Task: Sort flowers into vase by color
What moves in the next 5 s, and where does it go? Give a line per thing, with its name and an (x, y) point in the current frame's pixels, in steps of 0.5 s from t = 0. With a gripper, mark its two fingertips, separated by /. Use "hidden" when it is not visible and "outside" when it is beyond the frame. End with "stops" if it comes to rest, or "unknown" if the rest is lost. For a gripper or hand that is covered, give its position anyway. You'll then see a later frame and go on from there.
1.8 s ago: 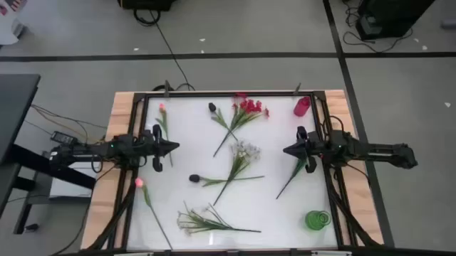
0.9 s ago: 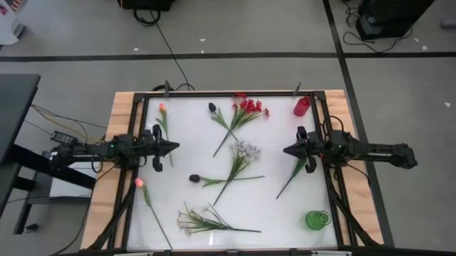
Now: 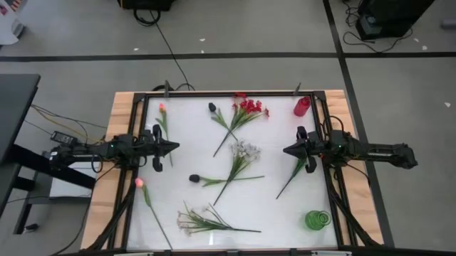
pink tulip: (165, 131) (165, 131) (165, 131) (165, 131) (165, 131) (165, 131) (164, 131) (163, 132) (181, 118) (201, 107) (213, 108)
robot's left gripper: (179, 146)/(179, 146) (179, 144)/(179, 145) (177, 138)/(177, 139) (164, 110)/(164, 111) (177, 115)/(178, 115) (163, 118)/(169, 116) (160, 121)/(166, 120) (164, 122)/(164, 122) (183, 108)/(183, 107) (203, 96)/(203, 96) (219, 108)/(219, 108)
robot's right gripper: (283, 150)/(283, 149) (283, 150)/(283, 149) (283, 150)/(283, 149) (293, 127)/(292, 127) (292, 121)/(291, 121) (281, 116)/(281, 116) (270, 118)/(270, 118) (266, 118)/(266, 118) (267, 113)/(267, 113) (252, 122)/(253, 118) (229, 122)/(231, 115)

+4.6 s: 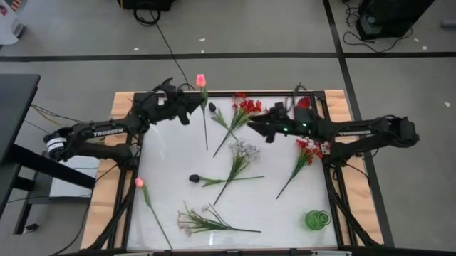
pink tulip: (204, 105) (216, 108) (227, 111) (239, 110) (249, 103) (271, 92) (294, 83) (311, 73) (319, 68) (315, 73) (311, 83)
robot's left gripper: (206, 100)/(206, 100) (226, 111)/(226, 111) (237, 110)/(237, 110) (236, 108)/(237, 113) (218, 92)/(220, 102) (214, 90)/(215, 102) stops
robot's right gripper: (245, 123)/(248, 117) (227, 124)/(229, 116) (229, 121)/(230, 117) (233, 118)/(233, 117) (246, 107)/(246, 106) (268, 92)/(269, 91) (290, 84)/(291, 84) (309, 76)/(310, 76) (317, 68)/(318, 67) (311, 75)/(312, 75) (306, 86)/(308, 86)

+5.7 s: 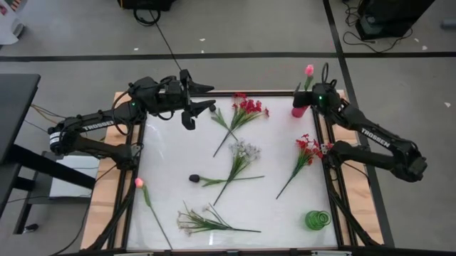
robot's left gripper: (214, 89)/(215, 101) (214, 89)/(215, 101) (214, 89)/(215, 101) (214, 89)/(215, 101) (214, 89)/(215, 101) (214, 89)/(215, 101) (214, 89)/(215, 101) (214, 91)/(215, 98) (190, 130)/(198, 133) (171, 160)/(181, 160) (161, 191)/(170, 191)
robot's right gripper: (304, 93)/(309, 93) (298, 98)/(303, 98) (288, 111)/(292, 110) (282, 124)/(286, 122) (267, 129)/(270, 128) (249, 144)/(252, 143) (248, 150)/(252, 150) (249, 153)/(253, 152) (250, 159)/(253, 157) (255, 159)/(258, 156) (257, 161)/(259, 158)

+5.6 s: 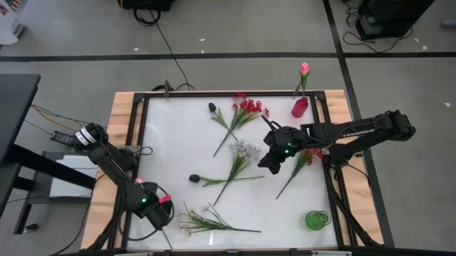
pink tulip: (152, 209) (153, 208) (155, 207) (159, 204) (177, 190) (215, 158) (233, 138) (239, 139) (239, 140) (244, 135) (254, 130)
robot's left gripper: (143, 208)/(152, 210) (149, 211)/(158, 212) (150, 208)/(158, 209) (155, 210)/(156, 210) (178, 189)/(178, 189) (220, 163)/(220, 164) (238, 146)/(238, 146) (241, 148)/(241, 148) (242, 148)/(242, 148) (238, 145)/(240, 150) (217, 121)/(219, 129)
robot's right gripper: (258, 166)/(260, 163) (259, 168)/(261, 165) (258, 165)/(260, 162) (258, 163)/(260, 160) (248, 155)/(249, 151) (244, 153)/(244, 149) (241, 146)/(241, 140) (239, 140)/(240, 136) (238, 143)/(238, 142) (240, 137)/(240, 137) (252, 132)/(252, 132)

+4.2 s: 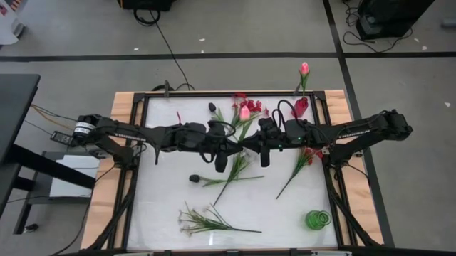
pink tulip: (239, 140) (247, 132) (258, 129) (282, 111) (301, 97) (317, 86) (325, 77) (319, 73) (318, 72) (312, 81) (307, 85)
robot's left gripper: (242, 147)/(242, 149) (231, 140)/(232, 146) (204, 113)/(206, 122) (198, 111)/(199, 121) stops
robot's right gripper: (238, 141)/(238, 141) (244, 135)/(244, 135) (256, 131)/(256, 131) (280, 112)/(280, 112) (307, 94)/(307, 94) (324, 83)/(324, 83) (325, 75)/(325, 75) (317, 73)/(317, 73) (317, 71)/(317, 71) (309, 82)/(310, 82) (303, 91)/(309, 90)

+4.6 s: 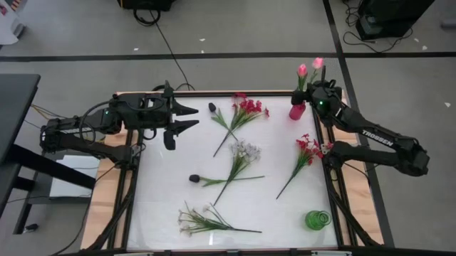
robot's left gripper: (198, 112)/(199, 121) (198, 112)/(199, 121) (198, 112)/(199, 121) (198, 112)/(199, 121) (197, 107)/(198, 116) (201, 118)/(201, 124) (204, 174)/(210, 177) (221, 212)/(223, 220) (209, 215)/(209, 224) (205, 217)/(205, 220) (207, 214)/(206, 220)
robot's right gripper: (308, 84)/(309, 84) (305, 90)/(312, 90) (292, 113)/(297, 112) (278, 126)/(281, 124) (260, 144)/(261, 142) (249, 157)/(251, 156) (251, 164)/(253, 163) (259, 180)/(260, 177) (264, 187)/(265, 184) (260, 180)/(262, 177) (260, 178)/(262, 175)

